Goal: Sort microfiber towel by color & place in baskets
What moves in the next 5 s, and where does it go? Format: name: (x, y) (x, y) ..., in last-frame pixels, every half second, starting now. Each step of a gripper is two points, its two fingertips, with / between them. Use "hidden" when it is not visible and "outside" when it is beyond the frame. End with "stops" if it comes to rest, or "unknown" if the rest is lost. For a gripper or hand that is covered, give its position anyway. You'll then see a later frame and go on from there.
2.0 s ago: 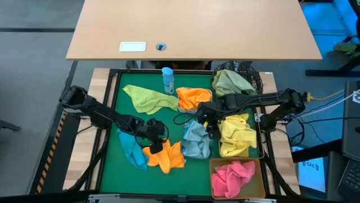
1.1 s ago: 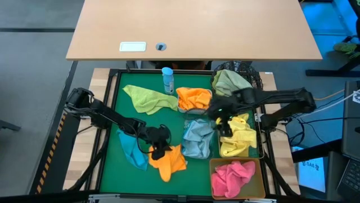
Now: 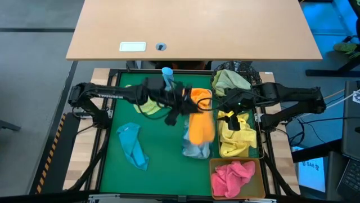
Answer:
orange microfiber towel: (201, 125) (198, 90) (195, 88) (197, 91) (199, 98) (198, 94) (197, 94) (196, 100) stops
robot's left gripper: (202, 113)/(202, 113) (202, 76)/(202, 76) (200, 75)/(200, 75) (202, 77)/(202, 78) (202, 87)/(202, 88) (195, 78)/(195, 79) (195, 80)/(195, 80) (201, 91)/(201, 91) (198, 99)/(198, 99) stops
robot's right gripper: (218, 119)/(218, 109) (218, 119)/(218, 109) (219, 119)/(218, 109) (219, 119)/(218, 109) (219, 119)/(218, 109) (219, 119)/(218, 109) (209, 108)/(211, 99) (202, 102)/(205, 94) (200, 105)/(203, 98) (201, 106)/(203, 98) (204, 105)/(206, 97)

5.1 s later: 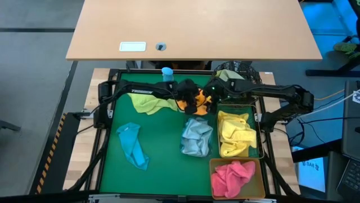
robot's left gripper: (197, 98)/(198, 101) (193, 95)/(195, 99) (176, 97)/(177, 101) (173, 96)/(175, 100) (186, 96)/(188, 100) (190, 101)/(191, 105) (188, 101)/(190, 105) (189, 99)/(190, 103) (188, 99)/(190, 103) (183, 101)/(184, 106) (185, 112)/(185, 117)
robot's right gripper: (204, 105)/(206, 97) (208, 104)/(210, 96) (212, 104)/(215, 96) (212, 105)/(215, 97) (204, 101)/(207, 94) (201, 100)/(203, 93) (199, 103)/(201, 96) (198, 100)/(200, 93) (203, 99)/(205, 91) stops

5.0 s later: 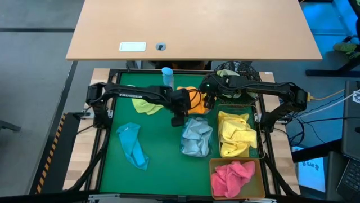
lime green microfiber towel: (148, 100) (148, 100) (148, 100) (148, 100) (148, 100) (148, 100) (148, 100) (148, 100) (149, 100) (154, 108) (165, 114)
robot's left gripper: (185, 112)/(185, 117) (192, 99)/(193, 103) (191, 100)/(192, 104) (190, 100)/(191, 104) (189, 99)/(191, 103) (187, 94)/(188, 99) (171, 98)/(172, 102) (159, 103)/(160, 108) (157, 102)/(158, 106) (159, 111)/(160, 111) (167, 115)/(167, 115)
robot's right gripper: (204, 97)/(207, 89) (204, 98)/(206, 90) (199, 103)/(201, 95) (198, 107)/(199, 99) (199, 102)/(201, 94) (204, 99)/(206, 91) (211, 97)/(213, 88) (222, 95)/(224, 86) (226, 97)/(229, 88) (212, 105)/(213, 97) (201, 111)/(200, 102)

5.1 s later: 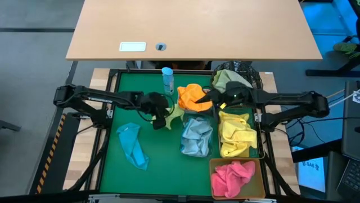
lime green microfiber towel: (167, 115) (173, 116) (179, 117) (188, 113) (210, 89) (232, 74) (232, 83) (231, 85) (234, 87) (233, 91) (233, 95)
robot's left gripper: (169, 115)/(169, 115) (183, 114)/(183, 115) (184, 115)/(184, 115) (185, 111)/(185, 113) (184, 111)/(185, 114) (184, 111)/(185, 114) (184, 111)/(185, 114) (176, 117)/(176, 120) (139, 133)/(140, 135) (134, 140)/(136, 142) (133, 141)/(135, 144)
robot's right gripper: (197, 112)/(196, 103) (185, 115)/(186, 105) (183, 120)/(183, 114) (186, 115)/(186, 114) (211, 87)/(211, 87) (240, 68)/(241, 67) (244, 76)/(245, 75) (242, 78)/(249, 73) (243, 88)/(250, 80) (240, 92)/(246, 85) (237, 97)/(243, 90)

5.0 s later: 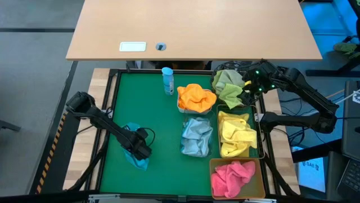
bright blue microfiber towel: (133, 146) (134, 147) (141, 149) (153, 150) (175, 142) (195, 129) (205, 128) (200, 132) (197, 132) stops
robot's left gripper: (133, 141)/(135, 144) (133, 142)/(135, 144) (136, 143)/(136, 143) (151, 146)/(151, 146) (172, 140)/(172, 140) (190, 125)/(190, 125) (204, 118)/(204, 118) (199, 128)/(199, 128) (197, 133)/(197, 133) (197, 131)/(197, 132) (199, 127)/(200, 130)
robot's right gripper: (237, 97)/(243, 90) (237, 97)/(243, 90) (241, 101)/(245, 94) (229, 118)/(230, 110) (235, 125)/(234, 115) (243, 103)/(245, 94) (234, 109)/(237, 99) (230, 115)/(232, 105) (229, 117)/(231, 107) (229, 112)/(231, 101) (228, 113)/(229, 103)

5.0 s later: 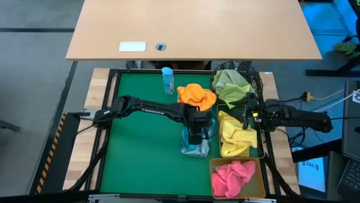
robot's left gripper: (199, 127)/(200, 130) (202, 122)/(202, 125) (184, 107)/(184, 111) (158, 112)/(159, 116) (150, 113)/(150, 116) (144, 107)/(144, 110) (140, 107)/(140, 110) (141, 105)/(141, 109) (143, 110)/(143, 113) stops

